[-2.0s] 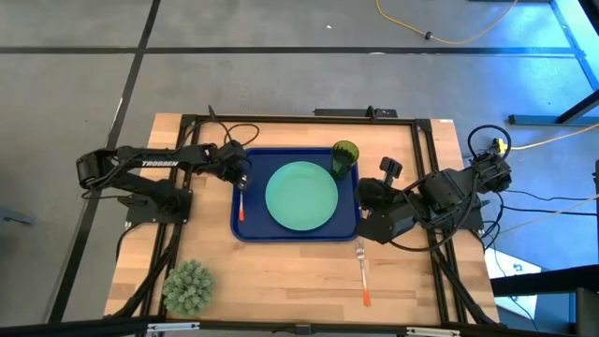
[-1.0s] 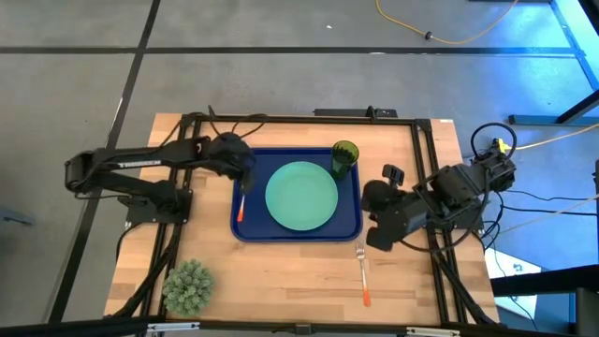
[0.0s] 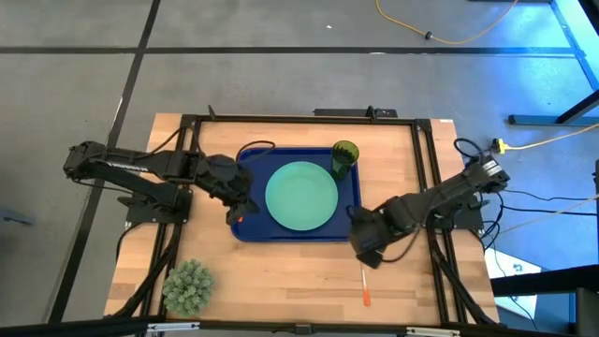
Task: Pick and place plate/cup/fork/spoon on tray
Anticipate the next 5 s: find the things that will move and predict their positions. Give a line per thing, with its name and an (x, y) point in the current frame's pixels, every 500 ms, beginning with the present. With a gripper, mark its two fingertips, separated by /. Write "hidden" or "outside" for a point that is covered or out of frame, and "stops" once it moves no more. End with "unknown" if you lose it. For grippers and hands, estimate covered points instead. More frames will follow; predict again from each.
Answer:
robot's left gripper: (259, 211)/(259, 213) (260, 209)/(260, 211) (260, 209)/(260, 211) (260, 209)/(260, 211) (260, 209)/(260, 211) (260, 209)/(260, 211) (260, 209)/(260, 211) (259, 211)/(259, 213) (262, 216)/(261, 218) (268, 230)/(267, 232) (267, 232)/(267, 234)
robot's right gripper: (374, 242)/(378, 236) (358, 257)/(364, 254) (358, 266)/(364, 266) (360, 267)/(366, 266) (361, 266)/(367, 266) (363, 267)/(368, 266) (363, 266)/(364, 265) (352, 267)/(352, 267) (339, 257)/(339, 257) (325, 254)/(325, 254) (308, 258)/(308, 258)

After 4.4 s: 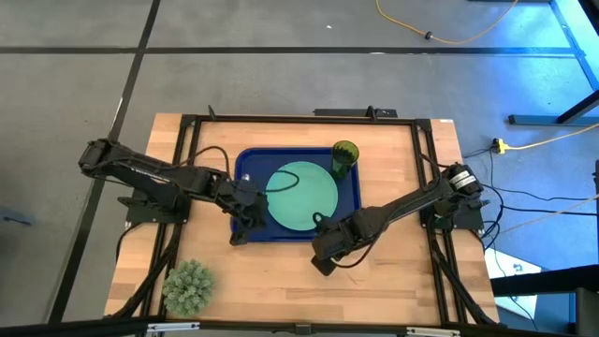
robot's left gripper: (267, 228)/(267, 230) (268, 232)/(267, 234) (265, 239)/(264, 241) (270, 242)/(269, 245) (279, 240)/(277, 242) (281, 243)/(280, 245) (286, 248)/(284, 250) (284, 248)/(283, 249) (285, 245)/(283, 249) (284, 245)/(282, 249) (280, 246)/(279, 246)
robot's right gripper: (330, 253)/(330, 253) (311, 259)/(311, 259) (306, 257)/(306, 257) stops

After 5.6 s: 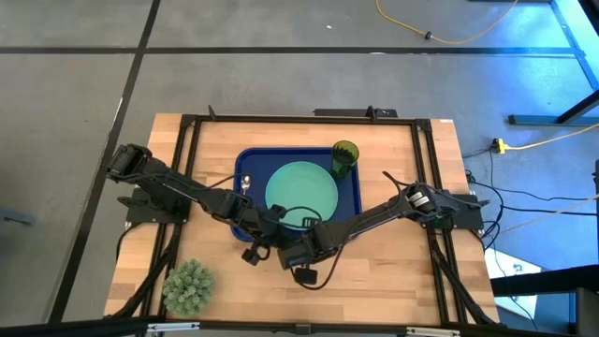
fork with orange handle: hidden hidden hidden hidden hidden hidden hidden (278, 225) (278, 234) (277, 251) (280, 262)
robot's left gripper: (282, 245)/(282, 245) (281, 245)/(281, 245) (280, 244)/(280, 244) (279, 244)/(279, 244) (279, 244)/(279, 244) (272, 242)/(272, 242) (270, 246)/(270, 246) (255, 236)/(255, 236) (240, 238)/(240, 238) (245, 242)/(245, 242) (250, 249)/(250, 249)
robot's right gripper: (302, 255)/(303, 253) (300, 254)/(301, 251) (300, 255)/(301, 252) (300, 254)/(300, 253) (300, 255)/(300, 251) (298, 253)/(298, 250) (295, 247)/(295, 244) (306, 239)/(306, 235) (310, 231)/(310, 227) (309, 226)/(309, 222) (310, 233)/(311, 229)

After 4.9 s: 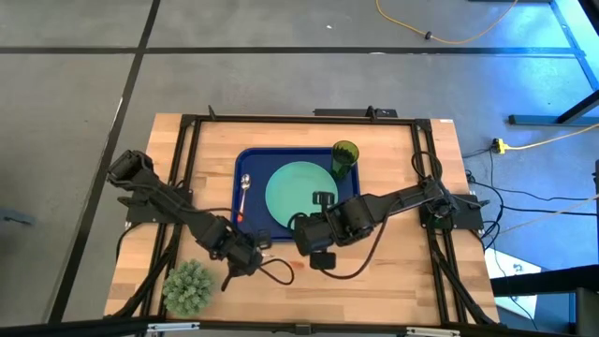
robot's left gripper: (251, 248)/(251, 248) (251, 252)/(251, 252) (248, 253)/(248, 253) (250, 258)/(248, 259) (252, 254)/(251, 255) (256, 254)/(255, 254) (261, 244)/(259, 245) (263, 246)/(262, 247) (248, 242)/(247, 245) (228, 226)/(227, 229) (218, 221)/(217, 224)
robot's right gripper: (310, 232)/(311, 229) (310, 233)/(311, 229) (310, 232)/(311, 229) (310, 232)/(311, 229) (310, 232)/(311, 229) (310, 232)/(311, 229) (310, 228)/(310, 224) (310, 229)/(311, 226) (308, 236)/(307, 232) (288, 255)/(288, 251) (277, 271)/(278, 268)

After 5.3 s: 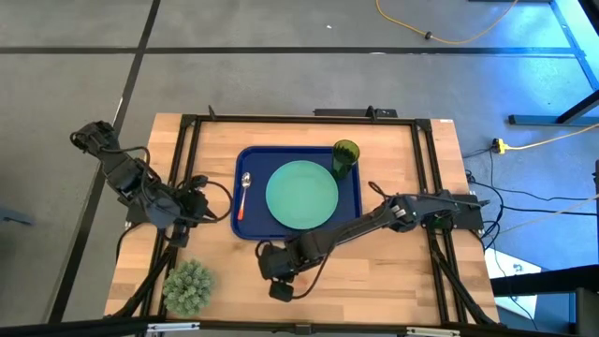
fork with orange handle: hidden hidden hidden hidden hidden hidden hidden (297, 254) (308, 255) (313, 254) (317, 253)
robot's right gripper: (279, 274)/(280, 271) (279, 271)/(280, 268) (279, 267)/(280, 264) (280, 268)/(281, 265) (280, 264)/(281, 263) (278, 254)/(278, 254) (284, 251)/(284, 251) (304, 246)/(304, 246) (306, 249)/(307, 249) (318, 249)/(318, 249) (321, 251)/(321, 248)

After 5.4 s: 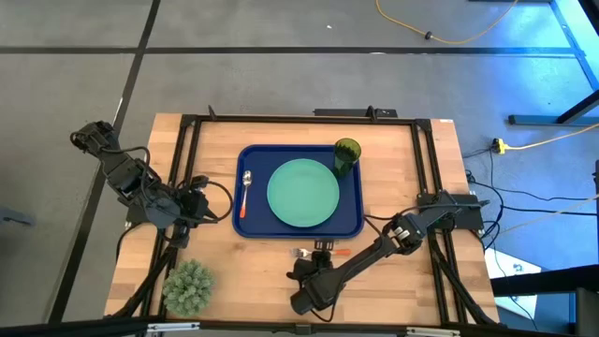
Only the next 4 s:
fork with orange handle: (320, 253) (320, 253) (320, 253) (320, 253) (322, 254) (307, 267) (281, 271) (275, 271) (275, 271)
robot's left gripper: (218, 221)/(217, 223) (217, 222)/(216, 224) (217, 223)/(216, 225) (217, 223)/(216, 225) (217, 223)/(216, 225) (217, 223)/(216, 225) (217, 223)/(216, 225) (216, 224)/(215, 226) (216, 243)/(214, 246)
robot's right gripper: (317, 254)/(318, 251) (314, 254)/(315, 252) (322, 257)/(322, 257) (341, 249)/(341, 249) (346, 249)/(346, 249) (336, 261)/(336, 261) (307, 271)/(307, 271) (294, 266)/(294, 266) (305, 239)/(305, 239)

